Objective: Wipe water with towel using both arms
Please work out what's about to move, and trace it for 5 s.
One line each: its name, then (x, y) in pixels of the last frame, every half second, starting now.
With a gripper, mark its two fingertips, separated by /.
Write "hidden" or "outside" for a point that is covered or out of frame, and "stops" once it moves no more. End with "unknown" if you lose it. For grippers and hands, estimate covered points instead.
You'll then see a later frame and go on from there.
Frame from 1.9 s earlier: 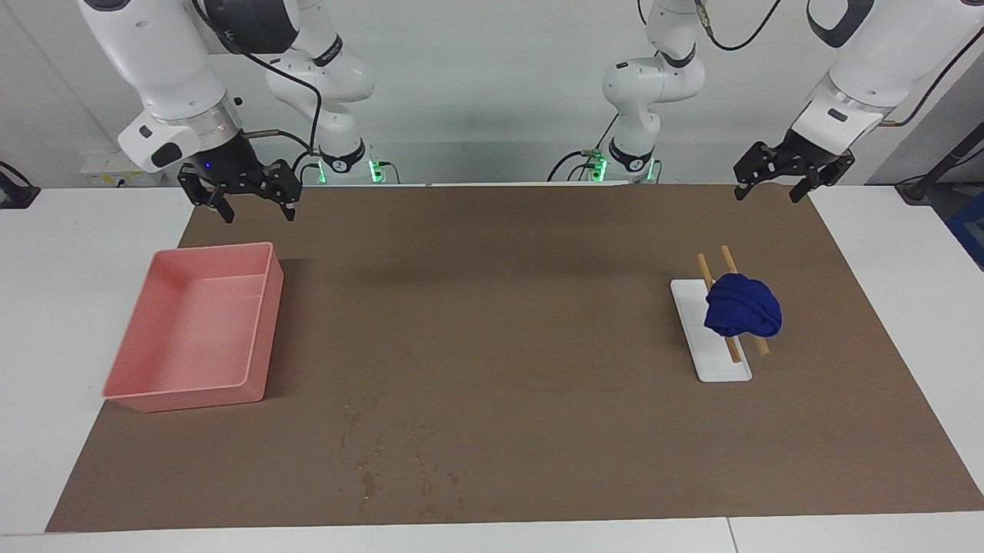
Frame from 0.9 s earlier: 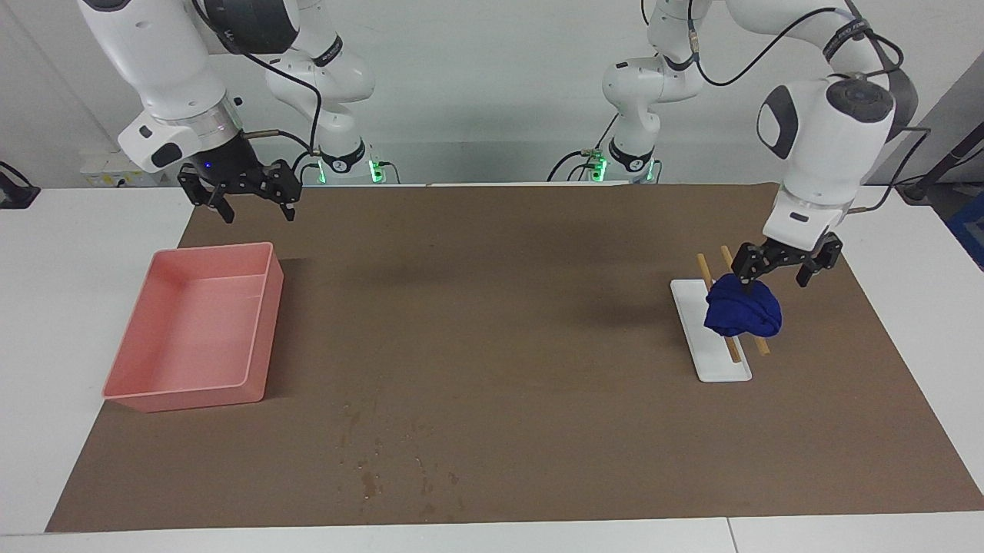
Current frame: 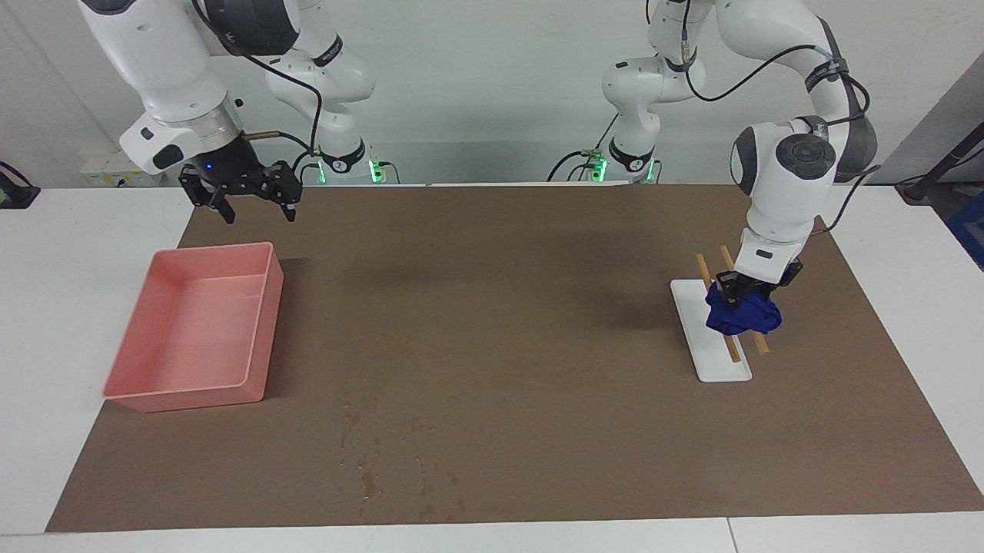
blue towel: (743, 307) (744, 293) (695, 273) (618, 256) (546, 247) (501, 243) (493, 226) (492, 223) (492, 223) (490, 223) (471, 229)
robot's left gripper: (735, 307)/(764, 299) (743, 292)/(757, 287) (709, 272)/(714, 266) (640, 254)/(639, 245) (557, 248)/(555, 238) (513, 240)/(511, 230) (503, 221)/(501, 212) (504, 210)/(502, 201) (504, 210)/(502, 201) (516, 220)/(511, 194) (598, 246)/(601, 222)
robot's right gripper: (234, 219)/(290, 217) (235, 219)/(292, 217) (254, 216)/(307, 214) (335, 204)/(378, 208) (415, 205)/(434, 222) (462, 207)/(465, 231) (482, 211)/(488, 234) (488, 221)/(491, 235) (490, 227)/(491, 233) (490, 228)/(492, 233) (472, 229)/(478, 231)

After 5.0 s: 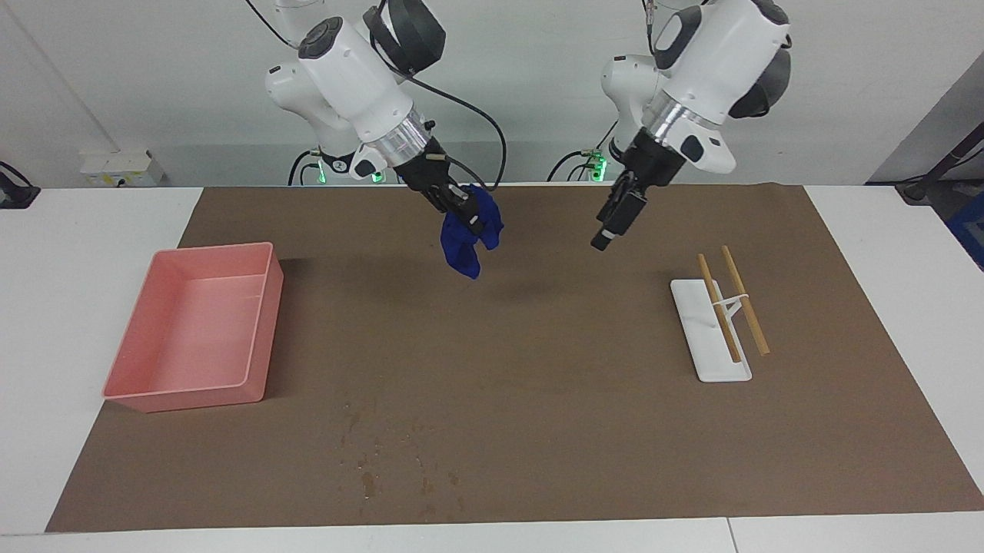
blue towel: (470, 229) (403, 263) (382, 276) (374, 292) (363, 294) (369, 283) (397, 269) (428, 255) (420, 253) (362, 262) (335, 267)
robot's left gripper: (602, 247)/(605, 223) (653, 233)/(690, 219) (688, 217)/(739, 214) (714, 217)/(764, 214) (719, 210)/(770, 208) (715, 209)/(766, 208) (717, 201)/(768, 200) stops
robot's right gripper: (471, 229)/(477, 232) (404, 253)/(412, 253) (382, 264)/(391, 263) (374, 286)/(383, 285) (358, 283)/(365, 282) (368, 276)/(375, 277) (393, 273)/(399, 275) (441, 250)/(447, 253) (424, 252)/(430, 253) (347, 271)/(354, 271) (324, 269)/(331, 270)

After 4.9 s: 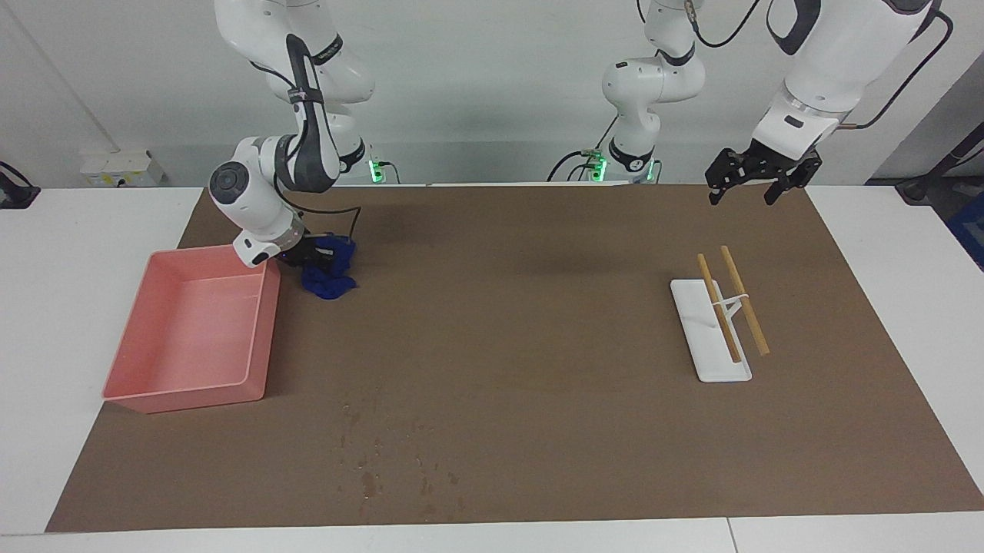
blue towel: (329, 267) (377, 264) (444, 253) (445, 252) (434, 253) (411, 252) (389, 253) (362, 259) (334, 268) (321, 280) (311, 288)
robot's right gripper: (320, 271)/(327, 271) (385, 259)/(392, 261) (452, 254)/(457, 257) (456, 255)/(460, 258) (430, 254)/(436, 256) (399, 250)/(406, 251) (376, 254)/(383, 254) (343, 262)/(351, 262) (313, 274)/(321, 273) (302, 287)/(311, 285) (297, 287)/(305, 286)

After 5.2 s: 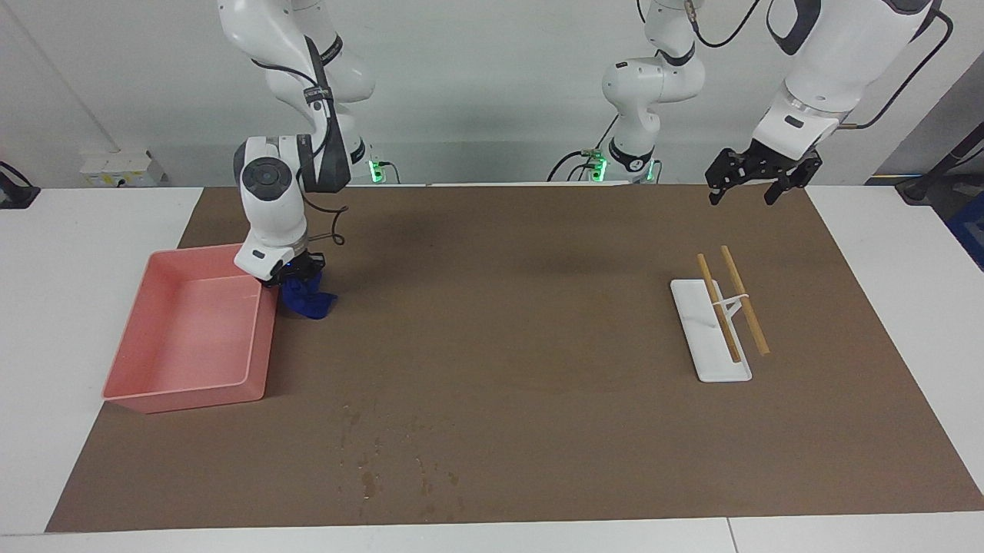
blue towel: (307, 290) (289, 296) (268, 281) (217, 269) (189, 292) (204, 326) (214, 341) stops
robot's right gripper: (291, 288)/(299, 287) (278, 288)/(287, 286) (258, 272)/(268, 271) (203, 256)/(214, 254) (174, 284)/(186, 281) (181, 313)/(202, 307) (168, 304)/(223, 291) (154, 220)/(217, 210) (196, 176)/(255, 174) (214, 191)/(268, 191) (214, 206)/(267, 205)

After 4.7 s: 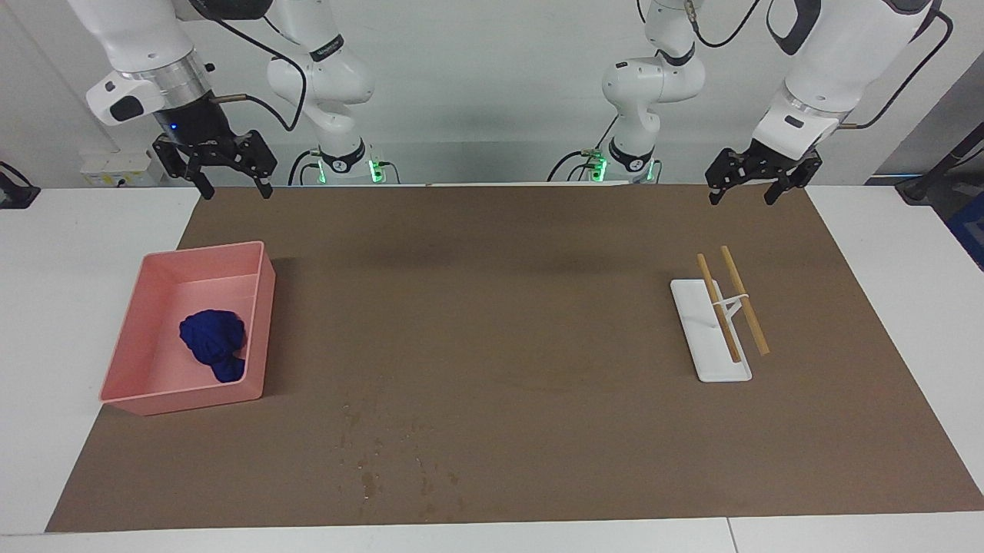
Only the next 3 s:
robot's right gripper: (212, 196)/(267, 195) (220, 212)/(274, 210) (216, 215)/(270, 214) (209, 216)/(262, 216) (188, 219)/(245, 222) stops

